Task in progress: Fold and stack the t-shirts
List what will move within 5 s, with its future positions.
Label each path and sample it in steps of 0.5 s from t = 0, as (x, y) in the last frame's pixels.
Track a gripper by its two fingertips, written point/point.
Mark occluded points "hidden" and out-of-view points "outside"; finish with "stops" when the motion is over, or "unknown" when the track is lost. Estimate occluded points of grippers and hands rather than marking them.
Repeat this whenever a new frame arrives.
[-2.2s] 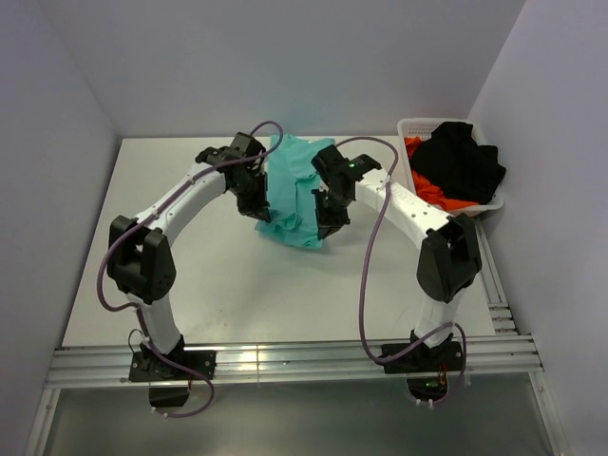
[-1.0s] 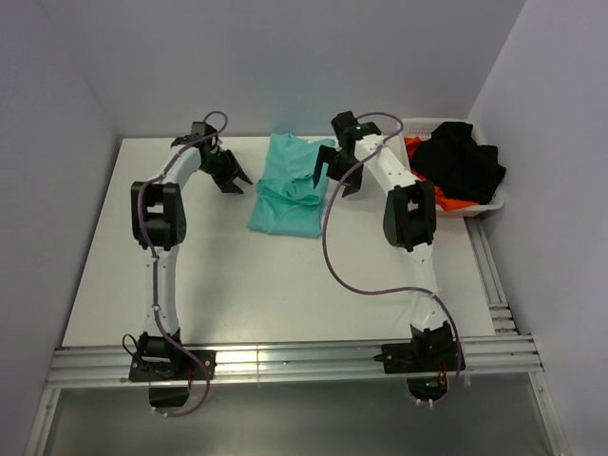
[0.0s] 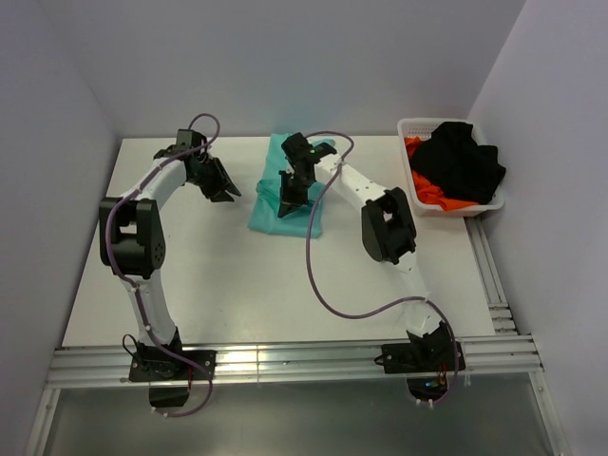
robot's left gripper: (234, 199)/(240, 194) (230, 201)/(236, 197) (228, 203)/(233, 200) (229, 201)/(234, 197) (231, 218)/(235, 215) (231, 221)/(234, 218) (230, 220)/(234, 217) (230, 222)/(233, 219) (242, 222)/(254, 214) (256, 225)/(267, 217) (258, 222)/(264, 218)
robot's right gripper: (280, 215)/(280, 215) (286, 204)/(286, 204) (307, 165)/(307, 165) (303, 157)/(303, 157) (291, 196)/(291, 196) (302, 206)/(302, 206) (302, 204)/(302, 204) (324, 161)/(335, 166) (327, 193)/(352, 205) (304, 212)/(327, 223) (311, 228)/(312, 228)

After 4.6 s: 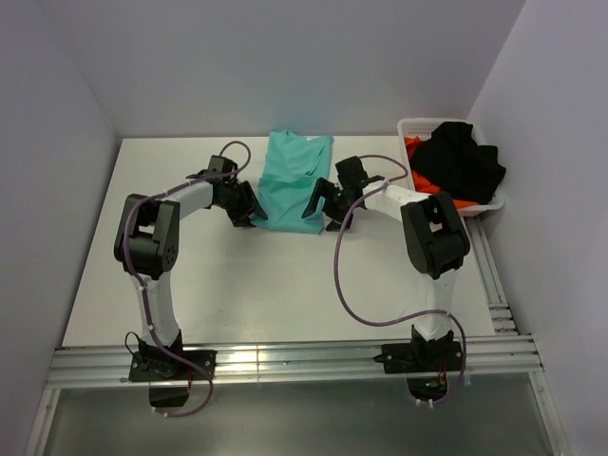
teal t-shirt: (293, 183) (294, 183) (290, 190) (296, 199) (293, 206) (291, 204) (288, 194) (289, 194) (289, 194) (281, 193) (270, 190)
robot's left gripper: (256, 224)/(267, 217) (260, 221)/(262, 220) (257, 225)/(257, 225) (255, 219)/(255, 219) (253, 212)/(253, 212) (257, 199)/(257, 199) (235, 169)/(247, 154) (224, 180)/(236, 166) (220, 193)/(233, 180) (218, 196)/(230, 183) (217, 195)/(229, 183)
robot's right gripper: (303, 217)/(326, 228) (311, 229)/(311, 229) (318, 228)/(318, 228) (329, 229)/(329, 229) (330, 238)/(330, 238) (326, 224)/(326, 224) (321, 167)/(344, 182) (328, 186)/(351, 201) (313, 186)/(334, 202) (309, 195)/(309, 195) (286, 178)/(306, 193)

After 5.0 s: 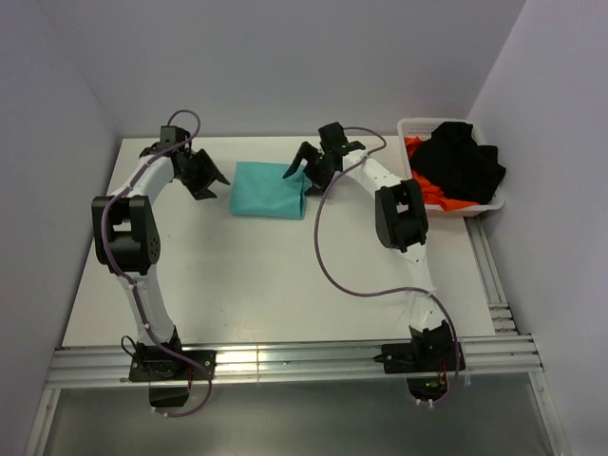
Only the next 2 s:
teal t-shirt: (270, 190) (270, 190) (281, 190) (213, 168) (153, 162)
robot's left gripper: (216, 195)/(229, 183) (228, 197)/(239, 186) (255, 189)/(255, 189) (194, 168)/(194, 168) (104, 163)/(121, 140)
robot's right gripper: (286, 178)/(306, 194) (320, 177)/(341, 194) (336, 175)/(357, 193) (345, 181)/(366, 199) (348, 186)/(369, 203)

